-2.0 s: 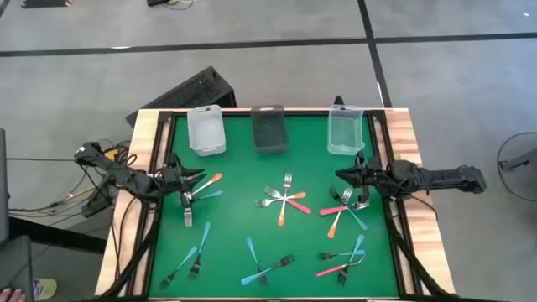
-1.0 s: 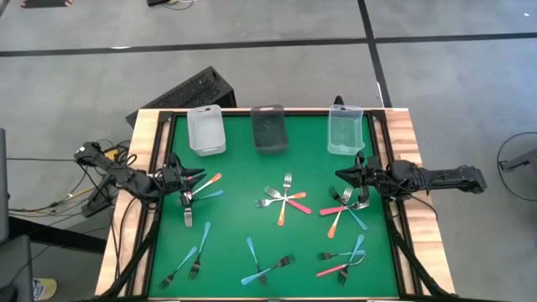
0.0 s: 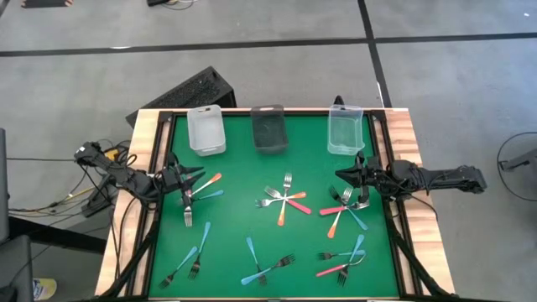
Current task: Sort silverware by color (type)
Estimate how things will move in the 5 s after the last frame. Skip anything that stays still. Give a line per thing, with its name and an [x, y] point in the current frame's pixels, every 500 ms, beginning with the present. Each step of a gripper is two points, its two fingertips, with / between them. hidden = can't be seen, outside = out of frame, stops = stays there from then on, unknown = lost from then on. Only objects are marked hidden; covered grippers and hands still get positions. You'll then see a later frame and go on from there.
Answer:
pink-handled fork: [345, 208] [345, 208] [345, 208] [345, 208] hidden hidden [329, 154] hidden [342, 132] stops
robot's right gripper: [336, 174]/[336, 172] [337, 171]/[337, 170] [338, 164]/[338, 162] [322, 195]/[324, 188] [329, 212]/[332, 202] [332, 216]/[333, 209] [316, 167]/[317, 165] [337, 107]/[339, 106] [336, 120]/[345, 115] [339, 171]/[346, 165] [346, 192]/[354, 185]

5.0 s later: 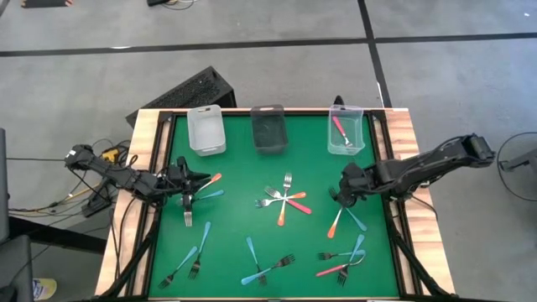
orange-handled fork: [340, 213] [341, 213] [343, 210] [325, 180] [293, 133] [279, 122] [274, 128] [271, 132] stops
blue-handled fork: [348, 210] [349, 208] [351, 204] [353, 210] [353, 213] [353, 213] [353, 213] [353, 213] [353, 213] [353, 214] [336, 207]
robot's right gripper: [346, 192]/[354, 185] [347, 195]/[353, 190] [341, 188]/[341, 188] [333, 160]/[333, 160] [301, 102]/[301, 102] [279, 110]/[280, 109] [282, 111]/[289, 102] [325, 170]/[329, 161] [347, 214]/[349, 204] [348, 217]/[349, 209] [312, 194]/[313, 193]

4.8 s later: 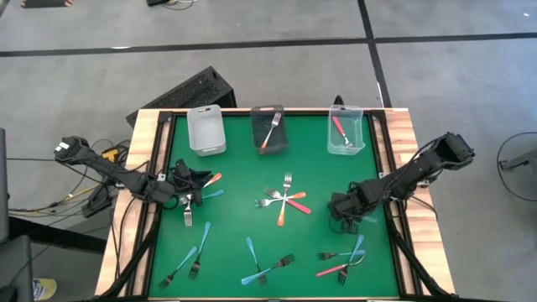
blue-handled fork: [352, 215] [318, 199] [284, 183] [249, 168] [233, 149] [209, 132] stops
robot's left gripper: [212, 174]/[213, 176] [220, 167]/[224, 176] [246, 160]/[251, 172] [250, 159]/[252, 164] [232, 137]/[232, 137] [199, 107]/[199, 107] [199, 112]/[202, 115] [206, 111]/[213, 117] [222, 129]/[227, 137] [229, 134]/[234, 142] [245, 147]/[249, 156]
robot's right gripper: [342, 211]/[342, 211] [283, 160]/[284, 159] [258, 164]/[259, 163] [254, 172]/[255, 170] [257, 176]/[259, 172] [257, 175]/[259, 170] [273, 186]/[275, 180] [284, 176]/[290, 170] [288, 181]/[294, 175] [285, 181]/[288, 178] [285, 175]/[285, 175]

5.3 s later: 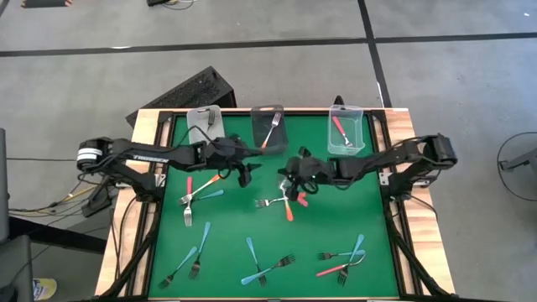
orange-handled fork: [285, 197] [275, 189] [273, 180] [271, 170] [267, 145] [263, 129] [265, 126] [271, 118] [276, 115] [274, 128] [274, 129]
pink-handled fork: [291, 190] [281, 222] stops
robot's left gripper: [259, 156]/[262, 165] [271, 164]/[273, 174] [270, 167]/[271, 177] [274, 170]/[274, 176] [268, 131]/[268, 131] [269, 116]/[269, 116] [273, 134]/[273, 134] [279, 108]/[279, 108] [273, 114]/[277, 117] [262, 129]/[267, 136] [260, 143]/[264, 152]
robot's right gripper: [278, 171]/[278, 171] [273, 171]/[273, 171] [277, 160]/[277, 160] [274, 164]/[274, 163] [277, 156]/[281, 151] [280, 161]/[284, 156] [281, 167]/[285, 161] [282, 169]/[286, 162] [286, 182]/[290, 175] [276, 204]/[278, 196] [279, 201]/[280, 197]

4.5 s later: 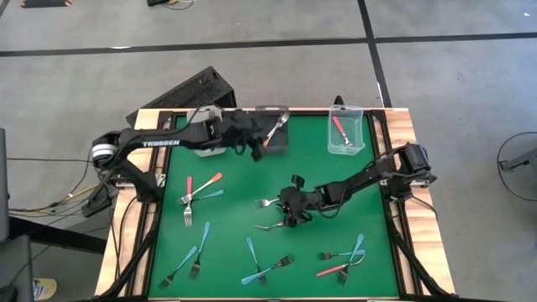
orange-handled fork: [280, 200] [278, 192] [277, 183] [275, 176] [276, 172] [274, 154] [268, 130] [265, 123] [267, 133] stops
robot's left gripper: [262, 129]/[267, 137] [259, 145]/[264, 153] [252, 159]/[255, 167] [262, 163]/[265, 171] [262, 156]/[265, 163] [262, 153]/[262, 153] [264, 112]/[264, 112] [265, 110]/[265, 110] [264, 109]/[267, 117] [258, 108]/[261, 121] [249, 158]/[250, 171]
robot's right gripper: [276, 204]/[278, 196] [279, 201]/[280, 197] [273, 179]/[273, 179] [268, 172]/[269, 172] [272, 168]/[272, 167] [271, 167]/[273, 165] [272, 175]/[279, 167] [277, 181]/[285, 173] [279, 215]/[282, 205] [282, 218]/[285, 209] [280, 232]/[281, 222]

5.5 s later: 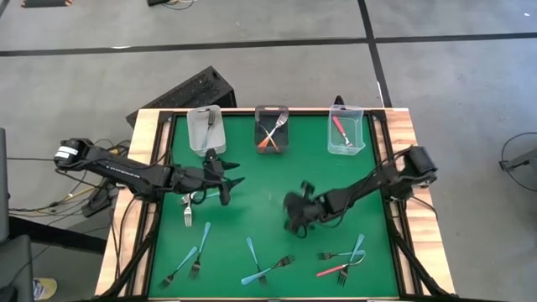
pink-handled fork: [291, 204] [330, 143] [343, 128] [343, 133] stops
blue-handled fork: [268, 269] [268, 269] [268, 269] [268, 269] [268, 269] [268, 269] [268, 269] [266, 260] [261, 237] [257, 215] [258, 205]
blue-handled fork: [257, 261] [257, 261] [257, 261] [257, 261] [257, 261] [257, 261] [257, 261] [259, 264] [264, 271] [268, 277] [268, 277]
robot's left gripper: [240, 166]/[244, 178] [236, 167]/[242, 178] [238, 167]/[244, 178] [238, 168]/[243, 179] [244, 190]/[245, 202] [245, 188]/[248, 201] [246, 188]/[248, 200] [245, 188]/[248, 201] [253, 206]/[252, 218] [263, 208]/[262, 219] [261, 207]/[262, 211]
robot's right gripper: [286, 205]/[286, 204] [327, 144]/[329, 143] [344, 130]/[346, 129] [338, 130]/[347, 125] [311, 166]/[318, 158] [298, 230]/[302, 223] [292, 258]/[296, 252] [289, 259]/[290, 257] [281, 224]/[281, 224] [278, 203]/[278, 202] [278, 196]/[278, 196]

